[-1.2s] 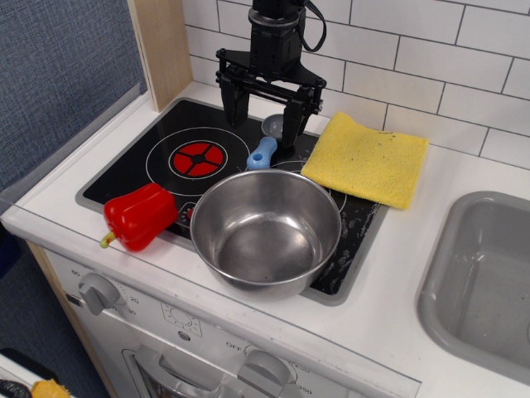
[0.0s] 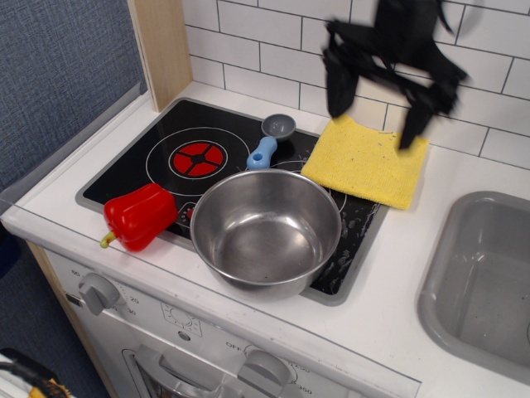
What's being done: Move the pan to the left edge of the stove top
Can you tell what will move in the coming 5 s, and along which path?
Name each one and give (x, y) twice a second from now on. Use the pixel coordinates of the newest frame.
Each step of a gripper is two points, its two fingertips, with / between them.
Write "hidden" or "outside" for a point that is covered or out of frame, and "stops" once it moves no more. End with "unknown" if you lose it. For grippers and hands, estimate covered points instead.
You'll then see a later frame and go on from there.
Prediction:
silver metal pan: (266, 233) (266, 233) (266, 233) (266, 233) (262, 234) (253, 218) (214, 148) (150, 122) (144, 125) (132, 128) (132, 128)
black robot gripper: (335, 116)/(403, 149) (302, 186)/(368, 221) (268, 255)/(333, 294) (274, 281)/(330, 312) (291, 282)/(317, 303) (298, 251)/(312, 266) (265, 161)/(279, 174) (194, 132)/(209, 140) (185, 134)/(199, 140) (170, 135)/(191, 142) (185, 124)/(222, 140)

